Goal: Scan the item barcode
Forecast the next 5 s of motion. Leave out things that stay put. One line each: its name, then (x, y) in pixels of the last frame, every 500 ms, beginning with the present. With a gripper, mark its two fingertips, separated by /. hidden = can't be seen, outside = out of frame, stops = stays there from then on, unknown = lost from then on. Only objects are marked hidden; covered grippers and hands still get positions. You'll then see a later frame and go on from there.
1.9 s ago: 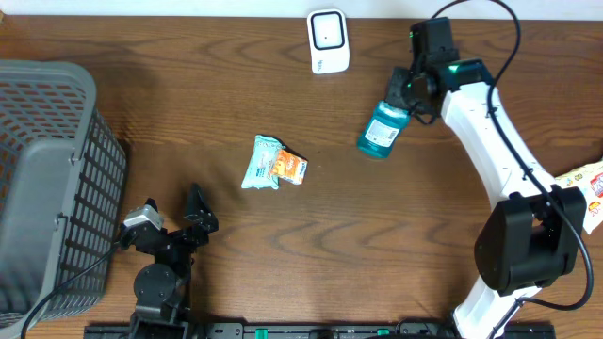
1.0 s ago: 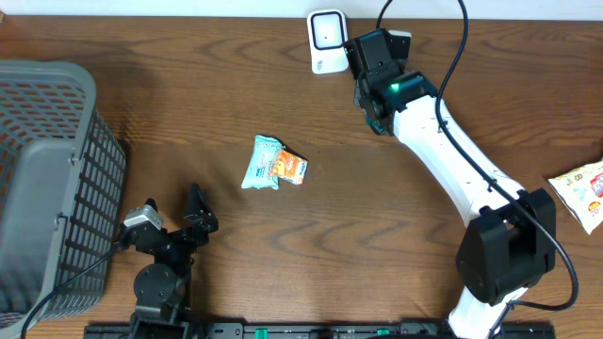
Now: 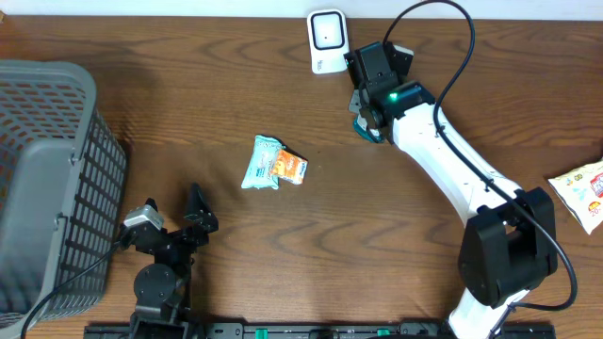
teal mouthwash bottle: (373, 119) (373, 119) (373, 119) (373, 119) (373, 119) (373, 119) (374, 120) (338, 136) (302, 149) (281, 169) (271, 187)
robot's right gripper: (370, 92)/(389, 98) (354, 88)/(398, 100) (376, 71)/(431, 82) (351, 99)/(398, 90) (350, 98)/(395, 85) (356, 106)/(390, 93) (364, 109)/(381, 102) (336, 121)/(346, 118) (304, 130)/(307, 128) (290, 148)/(291, 148) (276, 166)/(276, 166)

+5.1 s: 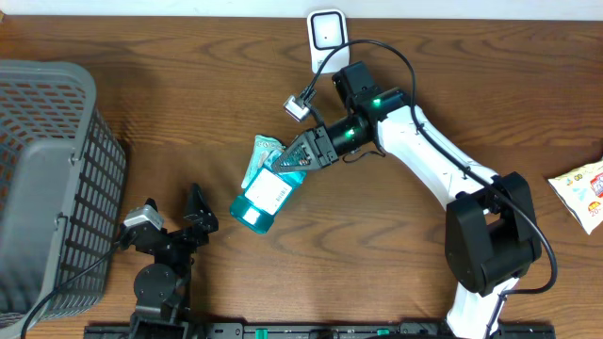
teal mouthwash bottle: (269, 190) (274, 196) (290, 191) (347, 156) (391, 114) hidden hidden (330, 29) (332, 29) (335, 30) (339, 30)
robot's right gripper: (274, 168)/(275, 168) (277, 175)/(278, 176) (283, 177)/(287, 176) (348, 139)/(356, 140) (398, 99)/(408, 101) (376, 18)/(391, 13) outside (310, 22)/(316, 14) (312, 30)/(315, 21) stops

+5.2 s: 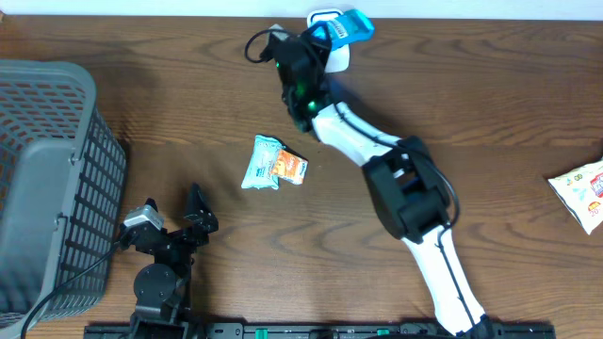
teal mouthwash bottle: (340, 30) (454, 41) (530, 98) (565, 125) (576, 132) (586, 139) stops
white and yellow snack bag: (586, 192) (586, 192) (586, 192) (587, 193) (590, 199) (593, 205) stops
robot's right gripper: (323, 33)/(326, 23) (442, 39)/(451, 29) (520, 79)/(534, 74) (552, 107)/(583, 105) (525, 94)/(568, 92) (380, 94)/(419, 97) (298, 132)/(325, 139) (263, 153)/(295, 157) (276, 148)/(304, 154) (284, 158)/(304, 164) (293, 161)/(293, 161)

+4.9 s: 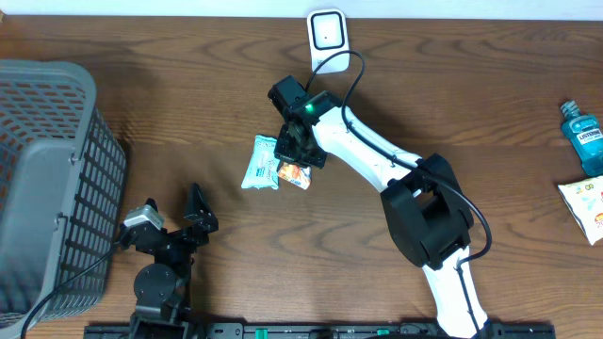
small orange packet: (295, 172) (315, 179) (337, 198) (335, 214) (335, 214) (335, 214) (335, 214) (335, 214) (335, 214) (331, 206) (321, 190)
robot's right gripper: (293, 160)/(293, 160) (307, 166)/(307, 166) (361, 175)/(361, 175) (361, 178)/(361, 178) (361, 190)/(361, 190) (399, 212)/(419, 213) (345, 196)/(378, 216) (339, 205)/(357, 224) (333, 215)/(347, 230) (336, 216)/(343, 224) (339, 219)/(339, 219)

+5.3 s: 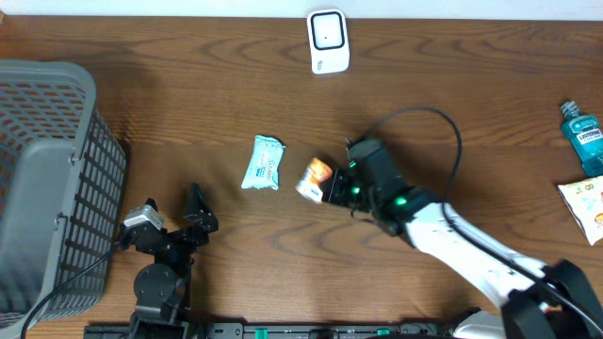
small orange packet: (315, 180) (317, 180) (318, 181) (324, 175) (334, 160) (345, 145) (366, 83) hidden hidden (341, 25) hidden
robot's right gripper: (321, 183)/(321, 183) (304, 168)/(304, 168) (319, 178)/(319, 178) (324, 187)/(324, 187) (334, 183)/(334, 183) (350, 153)/(350, 153) (387, 59)/(387, 59) (371, 34)/(371, 34) (340, 21)/(340, 21) (344, 24)/(344, 24) (370, 20)/(370, 20)

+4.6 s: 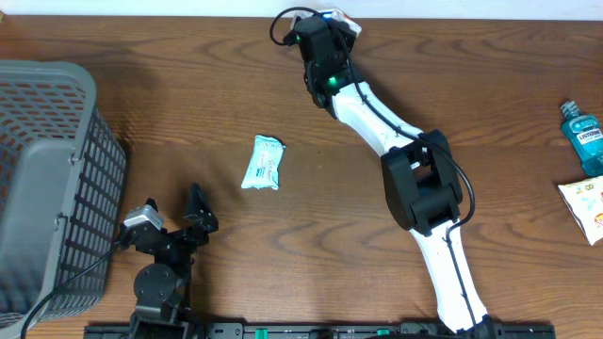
small orange packet: (341, 25) hidden hidden hidden (564, 165) stops
light blue wipes pack: (264, 162) (264, 162) (264, 162) (264, 162) (264, 162) (264, 162) (264, 162) (263, 163) (260, 169) (273, 176) (297, 171)
robot's right gripper: (346, 26)/(346, 26) (390, 8)/(390, 8) (522, 37)/(522, 37) (567, 138)/(568, 138) (546, 112)/(586, 140) (401, 75)/(428, 99) (264, 153)/(302, 151) (259, 160)/(289, 166) (263, 167)/(263, 167) (285, 173)/(285, 173) (298, 172)/(298, 172)

